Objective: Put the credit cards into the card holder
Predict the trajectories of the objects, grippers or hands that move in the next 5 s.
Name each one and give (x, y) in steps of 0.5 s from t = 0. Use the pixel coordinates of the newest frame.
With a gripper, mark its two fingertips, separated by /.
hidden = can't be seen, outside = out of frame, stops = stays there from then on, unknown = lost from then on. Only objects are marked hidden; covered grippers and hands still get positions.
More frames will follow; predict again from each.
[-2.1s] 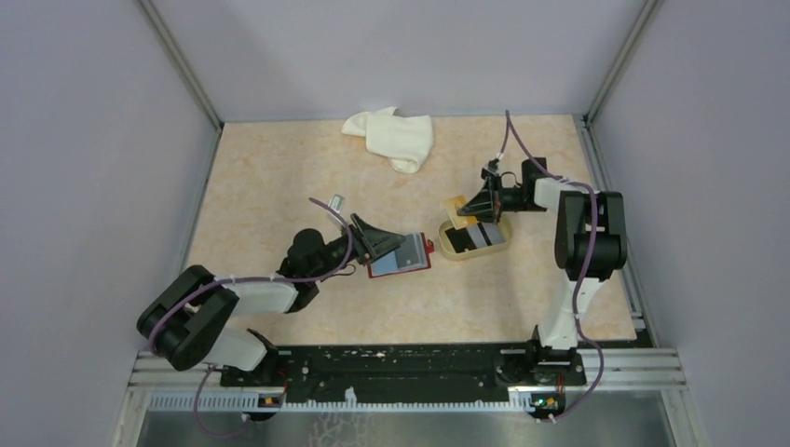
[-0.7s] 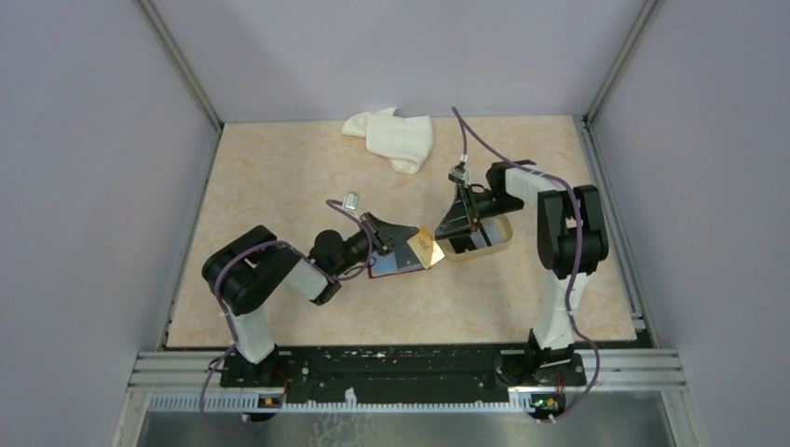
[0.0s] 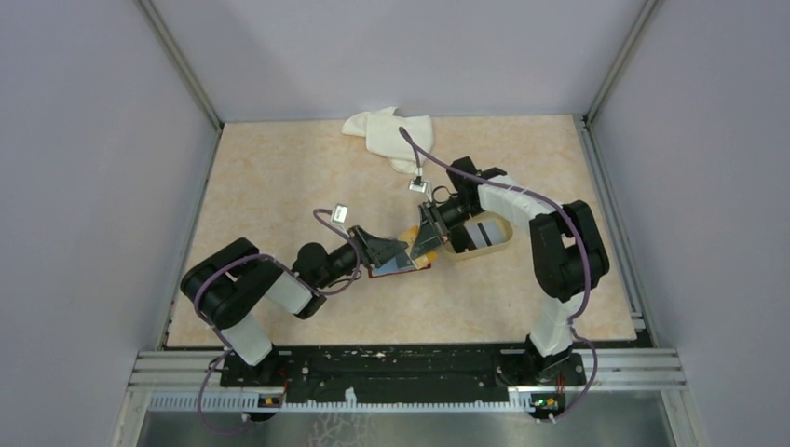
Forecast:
yellow credit card: (418, 247) (416, 253) (412, 262) (389, 270) (381, 264) (380, 264) (377, 255) (378, 253) stops
robot's left gripper: (402, 242)/(406, 243) (400, 254)/(402, 257) (403, 256)/(403, 256) (379, 267)/(379, 267) (369, 260)/(369, 260) (373, 259)/(373, 259) (369, 252)/(369, 252) (369, 247)/(369, 247) stops
robot's right gripper: (411, 257)/(411, 257) (410, 263)/(410, 263) (407, 272)/(407, 271) (415, 252)/(416, 240) (420, 261)/(421, 242) (421, 252)/(423, 247) (414, 248)/(414, 248) stops

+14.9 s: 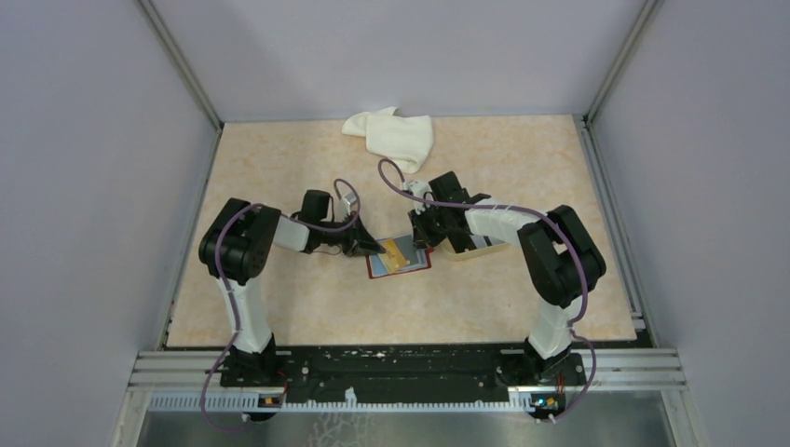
robot's left gripper: (385, 252)/(385, 252) (385, 252)/(385, 252) (386, 250)/(386, 250) (392, 247)/(392, 247) (392, 249)/(394, 246) (393, 249)/(395, 246) (393, 249)/(395, 246) (392, 248)/(395, 245) (387, 237)/(389, 236) (357, 248)/(365, 248) (352, 268)/(367, 260)
robot's right gripper: (413, 247)/(413, 247) (413, 247)/(413, 247) (413, 247)/(413, 247) (413, 248)/(413, 247) (401, 256)/(404, 249) (379, 263)/(379, 262) (388, 255)/(388, 255) (400, 252)/(400, 252) (413, 243)/(413, 240) (417, 253)/(420, 249) (422, 243)/(425, 240)

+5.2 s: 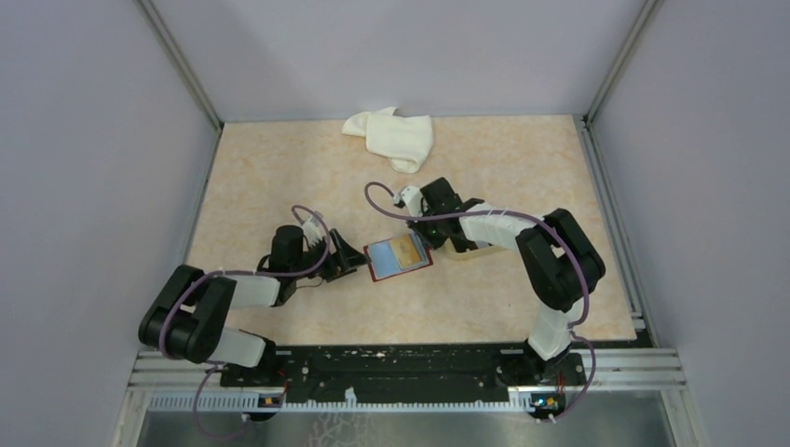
red card holder: (399, 256) (401, 254) (404, 251) (407, 249) (410, 249) (412, 250) (415, 249) (415, 249) (405, 255) (396, 259) (394, 261)
robot's left gripper: (356, 268)/(370, 260) (371, 265)/(387, 255) (380, 264)/(390, 255) (393, 256)/(396, 250) (401, 245)/(403, 241) (402, 250)/(404, 248) (409, 247)/(411, 246) (409, 248)/(412, 247) (403, 255)/(406, 254) (394, 261)/(399, 260) (386, 250)/(391, 248)
robot's right gripper: (424, 244)/(426, 241) (424, 244)/(426, 242) (424, 244)/(425, 242) (424, 244)/(425, 242) (422, 249)/(424, 248) (425, 239)/(428, 235) (429, 244)/(434, 239) (437, 259)/(440, 257) (425, 256)/(426, 255) (390, 242)/(391, 241) (400, 238)/(400, 236)

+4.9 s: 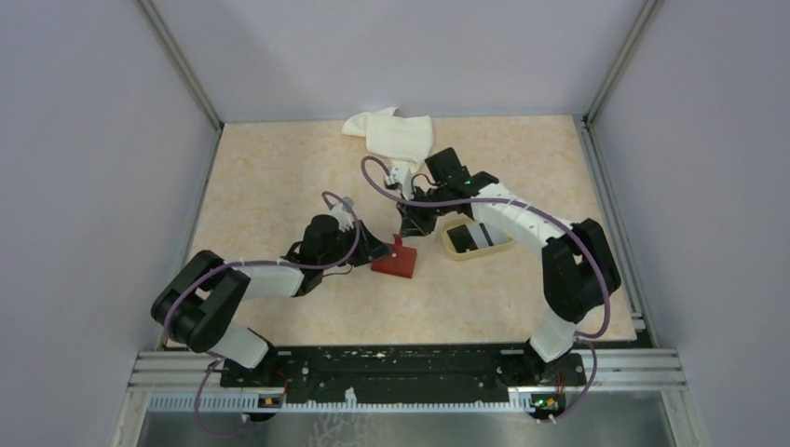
robot's right gripper: (400, 235)/(401, 232) (405, 253)/(405, 252) (396, 243)/(396, 223) (397, 241)/(397, 230) (398, 240)/(398, 234) (396, 238)/(397, 234) (396, 236)/(396, 236) (400, 241)/(400, 240) (397, 249)/(397, 248) stops

